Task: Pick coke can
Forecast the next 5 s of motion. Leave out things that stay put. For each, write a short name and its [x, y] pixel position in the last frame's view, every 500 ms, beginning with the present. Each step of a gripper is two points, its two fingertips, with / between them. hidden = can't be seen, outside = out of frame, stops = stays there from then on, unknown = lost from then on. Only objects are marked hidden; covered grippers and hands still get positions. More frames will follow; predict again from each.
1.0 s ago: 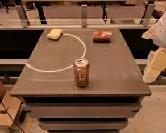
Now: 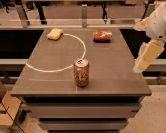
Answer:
robot gripper with yellow fingers: [137, 70]/[134, 28] [130, 60]/[130, 20] [129, 59]/[131, 20] [122, 52]/[128, 17] [115, 47]/[124, 18] [110, 46]/[121, 21] [107, 45]/[119, 24] [104, 45]/[116, 27] [101, 44]/[114, 28] [100, 43]/[111, 29] [99, 43]/[108, 30]

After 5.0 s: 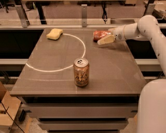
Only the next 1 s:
red coke can: [102, 36] [97, 36] [95, 34]
robot gripper with yellow fingers: [99, 43]/[108, 30] [98, 40]/[104, 32] [97, 37]/[102, 30]

